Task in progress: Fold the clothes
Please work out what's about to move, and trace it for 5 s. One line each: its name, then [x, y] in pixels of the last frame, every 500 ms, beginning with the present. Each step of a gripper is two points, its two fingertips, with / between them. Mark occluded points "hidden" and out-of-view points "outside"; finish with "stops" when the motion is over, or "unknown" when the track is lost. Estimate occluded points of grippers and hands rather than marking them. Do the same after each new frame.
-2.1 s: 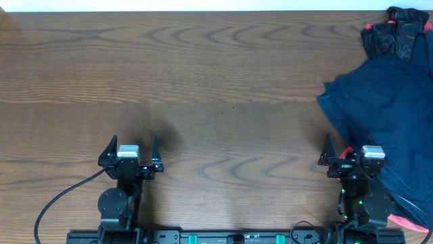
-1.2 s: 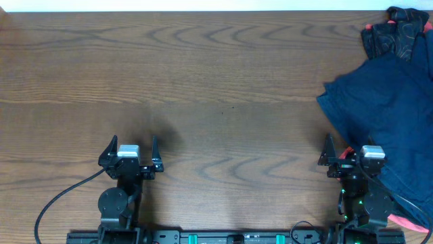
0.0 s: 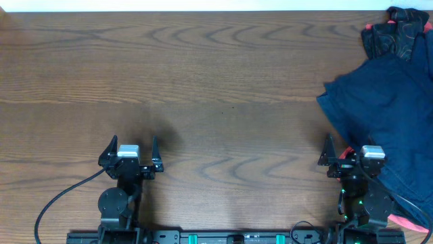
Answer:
robot's left gripper: [118, 138]/[154, 138] [118, 138]/[154, 138] [118, 138]/[154, 138] [117, 144]/[152, 140] [124, 143]/[159, 139] [135, 143]/[168, 140] stops
robot's right gripper: [329, 135]/[366, 137] [329, 135]/[366, 137] [328, 135]/[365, 137] [328, 132]/[364, 137] [330, 108]/[364, 114] [334, 102]/[357, 106] [339, 110]/[353, 112] [349, 103]/[353, 104] [345, 105]/[357, 108] [342, 113]/[344, 114] [347, 106]/[347, 106]

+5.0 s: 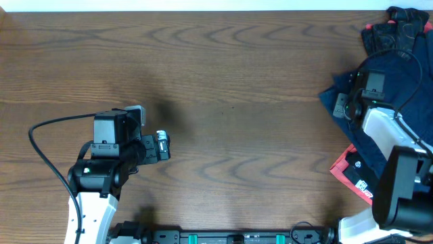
navy blue shorts: [391, 118] [389, 118] [384, 117] [318, 110] [304, 108] [304, 108] [304, 108] [296, 105] [250, 94] [198, 83] [198, 83]
robot's left gripper: [135, 143]/[168, 139] [135, 143]/[168, 139] [135, 143]/[168, 139] [135, 143]/[168, 139] [138, 133]/[170, 130] [167, 114]/[194, 108] [196, 110]/[219, 105] [208, 100]/[209, 100] [137, 49]/[139, 47] [142, 115]/[157, 91] [137, 155]/[158, 134]
robot's right gripper: [347, 106]/[347, 106] [352, 101]/[352, 101] [316, 103]/[316, 103] [213, 94]/[215, 93] [243, 93]/[275, 86] [315, 98]/[352, 104] [313, 111]/[349, 117] [313, 112]/[349, 119] stops

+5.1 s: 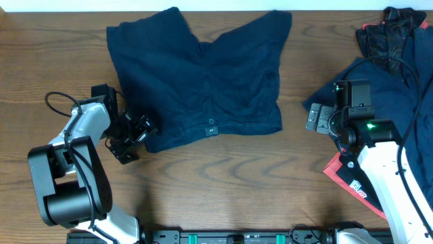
navy blue shorts: [198, 83] [191, 85] [164, 92] [158, 93] [158, 93] [158, 93] [158, 93] [158, 93] [158, 93] [170, 94] [195, 99]
robot's left gripper: [138, 157]/[159, 135] [146, 147]/[147, 147] [56, 116]/[69, 95] [132, 133]/[153, 115] [179, 170]/[204, 160] [198, 176]/[200, 175] [168, 183]/[168, 183] [178, 172]/[180, 172] [179, 170]/[181, 169] [180, 170]/[182, 170] [192, 179]/[201, 175]
robot's right gripper: [313, 114]/[349, 121] [315, 115]/[350, 122] [315, 115]/[351, 122] [315, 115]/[351, 122] [315, 115]/[351, 123] [315, 116]/[351, 123] [292, 106]/[322, 108] [257, 81]/[276, 86] [251, 73]/[264, 80] [270, 81]/[270, 81] [313, 100]/[313, 100]

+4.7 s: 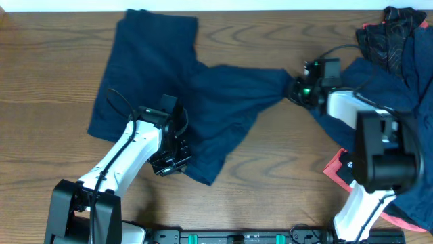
navy blue shorts: [179, 95] [206, 102] [207, 103] [208, 101] [209, 97] [210, 94] stops
robot's left gripper: [181, 171]/[183, 170] [205, 182]/[215, 178] [204, 184]/[216, 177] [188, 164]/[199, 156] [163, 123]/[173, 114] [148, 149]/[159, 140] [191, 176]/[200, 167] [192, 177]/[203, 168] [191, 174]/[205, 148] [198, 181]/[206, 155] [202, 174]/[205, 165]
robot's right gripper: [288, 93]/[288, 93] [321, 100]/[321, 100] [322, 105]/[322, 105] [322, 110]/[322, 110] [318, 111]/[318, 111] [310, 112]/[310, 112] [310, 112]/[310, 112] [310, 112]/[310, 112] [310, 114]/[310, 114] stops

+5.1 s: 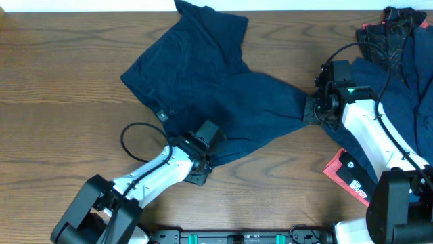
navy blue shorts: [210, 93] [202, 103] [197, 121] [204, 135] [190, 156] [190, 156] [190, 156] [190, 156] [190, 155] [190, 143] [191, 127]
robot's left gripper: [201, 170]/[201, 168] [167, 177]/[167, 176] [152, 191]/[153, 191] [136, 198]/[137, 198] [125, 172]/[126, 171] [128, 166]/[129, 166] [128, 167]/[129, 166] [128, 167]/[129, 166] [128, 167]/[129, 167] [127, 167]/[128, 167] [113, 163]/[113, 163]
robot's right gripper: [311, 116]/[311, 116] [311, 129]/[311, 129] [325, 120]/[325, 120] [355, 91]/[355, 91] [317, 80]/[318, 80] [277, 153]/[297, 150] [265, 189]/[286, 193] [261, 195]/[277, 202] [264, 191]/[264, 191] [255, 150]/[255, 150] [274, 86]/[274, 86]

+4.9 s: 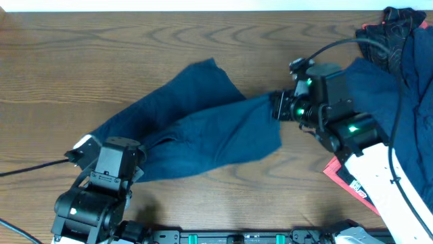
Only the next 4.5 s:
navy blue shorts: [191, 129] [190, 120] [185, 119] [176, 121] [171, 122] [170, 123] [170, 123] [170, 123] [170, 122] [214, 120]
robot's left gripper: [115, 166]/[115, 165] [110, 154]/[110, 153] [105, 149]/[106, 148] [89, 146]/[89, 145] [81, 154]/[83, 136] [84, 150]/[93, 129] [103, 152]/[116, 133] [105, 155]/[119, 137] [105, 157]/[120, 138] [111, 166]/[131, 145]
robot's right gripper: [273, 94]/[273, 94] [262, 64]/[262, 64] [241, 52]/[241, 52] [220, 54]/[220, 54] [206, 55]/[220, 48] [233, 68]/[261, 63] [240, 115]/[264, 114] [222, 116]/[240, 115] [235, 111]/[235, 111] [290, 110]/[290, 110]

